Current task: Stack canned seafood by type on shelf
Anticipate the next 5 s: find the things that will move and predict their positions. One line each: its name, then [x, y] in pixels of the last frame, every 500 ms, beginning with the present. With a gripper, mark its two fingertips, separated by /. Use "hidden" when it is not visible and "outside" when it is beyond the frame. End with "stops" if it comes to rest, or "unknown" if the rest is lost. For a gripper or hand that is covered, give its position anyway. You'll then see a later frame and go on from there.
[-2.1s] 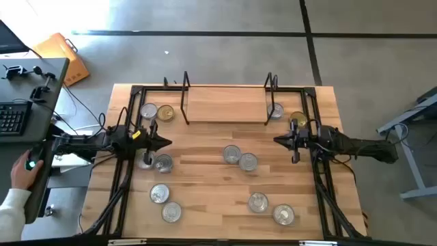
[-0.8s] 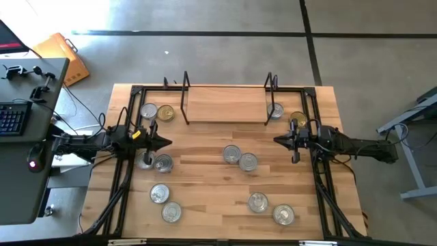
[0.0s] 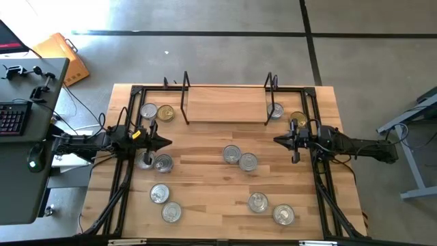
robot's left gripper: [172, 142]/[172, 142] [172, 141]/[172, 141] [171, 141]/[171, 141] [171, 139]/[171, 139] [169, 137]/[169, 137] [168, 140]/[168, 140] [170, 145]/[170, 145] [178, 149]/[178, 149] [183, 147]/[183, 147] [186, 149]/[186, 149] [187, 149]/[187, 149]
robot's right gripper: [274, 140]/[274, 139] [274, 138]/[274, 137] [277, 130]/[277, 129] [264, 141]/[264, 140] [243, 158]/[243, 150] [226, 165]/[226, 157] [230, 158]/[230, 157] [231, 159]/[231, 159] [230, 159]/[230, 159] [229, 160]/[229, 158] [225, 159]/[225, 153]

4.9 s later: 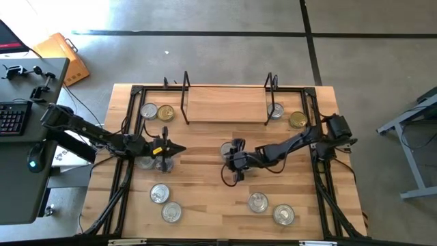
silver seafood can: [229, 152] [228, 147] [229, 146] [233, 126] [236, 110] hidden hidden hidden hidden hidden [256, 96]
robot's right gripper: [224, 162]/[224, 155] [228, 155]/[228, 154] [229, 154]/[229, 154] [229, 136]/[229, 136] [241, 106]/[241, 106] [244, 104]/[244, 104] [243, 90]/[243, 90] [251, 96]/[251, 96] [256, 96]/[256, 96] [243, 101]/[243, 101] [249, 161]/[249, 161]

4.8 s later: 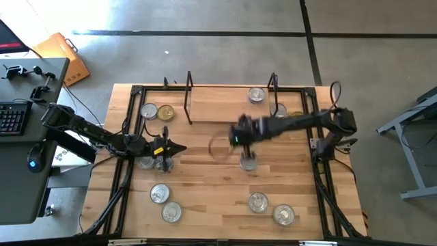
silver seafood can: [256, 96] [256, 96] [256, 96] [256, 96] [256, 96] [255, 96] [255, 96] [251, 96] [247, 96] stops
wooden shelf with black frame: [230, 104] [230, 104] [230, 104] [230, 104] [230, 104] [229, 104] [229, 104] [225, 104] [221, 104] stops
robot's right gripper: [240, 142]/[240, 142] [255, 180]/[255, 180] [261, 178]/[261, 178] [282, 174]/[284, 169] [279, 141]/[283, 135] [270, 103]/[281, 98] [265, 98]/[275, 94] [255, 97]/[264, 94] [257, 89]/[266, 85] [274, 109]/[283, 103] [281, 139]/[289, 133]

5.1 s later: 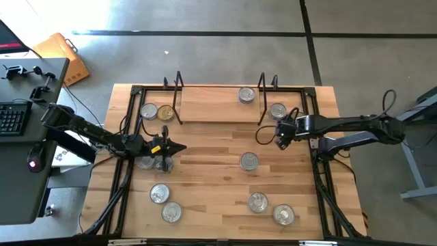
gold seafood can: [298, 120] hidden hidden [293, 128] hidden [278, 126] hidden [263, 156] [262, 155] [251, 152] [239, 151]
silver seafood can: [249, 161] [249, 161] [249, 161] [249, 161] [249, 161] [249, 161] [247, 162] [247, 163] [247, 163] [242, 165] [238, 169]
robot's left gripper: [187, 147]/[187, 147] [187, 147]/[187, 147] [187, 147]/[187, 147] [187, 147]/[187, 147] [187, 147]/[187, 147] [187, 148]/[187, 148] [187, 151]/[187, 151] [194, 155]/[194, 155] [206, 159]/[206, 159] [209, 161]/[209, 161] [216, 154]/[216, 154]
robot's right gripper: [284, 136]/[292, 130] [289, 131]/[296, 125] [290, 136]/[292, 134] [285, 150]/[286, 149] [292, 130]/[293, 130] [279, 140]/[279, 139] [255, 157]/[256, 157] [276, 156]/[279, 151] [269, 167]/[272, 152] [256, 159]/[258, 144] [243, 160]/[246, 146]

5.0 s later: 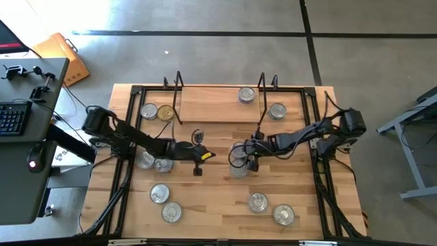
gold seafood can: [239, 151] [233, 150] [227, 150] [229, 148] [231, 147] [232, 146] [233, 146] [232, 142] [227, 133] [223, 123] [220, 108]
robot's left gripper: [216, 154]/[216, 154] [218, 148]/[218, 152] [220, 149]/[219, 154] [220, 152]/[219, 156] [215, 156]/[215, 160] [223, 155]/[222, 159] [229, 148]/[227, 155] [229, 152]/[228, 154] [222, 153]/[222, 153] [218, 145]/[218, 145] [220, 109]/[220, 109]
robot's right gripper: [243, 160]/[246, 146] [231, 159]/[235, 145] [230, 157]/[234, 143] [220, 153]/[225, 139] [221, 155]/[225, 141] [235, 153]/[240, 140] [241, 162]/[248, 151] stops

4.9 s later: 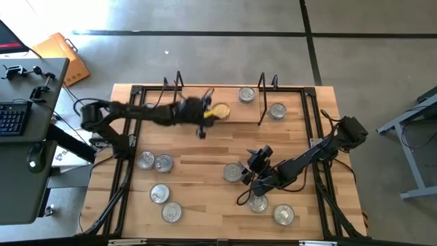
gold seafood can: [221, 111] [220, 96] stops
robot's left gripper: [219, 116]/[219, 116] [218, 102]/[218, 102] [216, 96]/[216, 100] [207, 117]/[207, 119] [185, 150]/[185, 150] [172, 151]/[172, 151] [176, 149]/[176, 149] [170, 133]/[170, 133] [159, 123]/[161, 125] [156, 120]/[161, 124] [155, 120]/[162, 125]
robot's right gripper: [238, 161]/[247, 150] [238, 158]/[246, 148] [238, 158]/[246, 148] [228, 164]/[234, 152] [215, 153]/[220, 140] [216, 151]/[220, 138] [215, 146]/[220, 134] [216, 147]/[221, 135] [227, 150]/[231, 138] [238, 151]/[243, 138] [225, 153]/[230, 140]

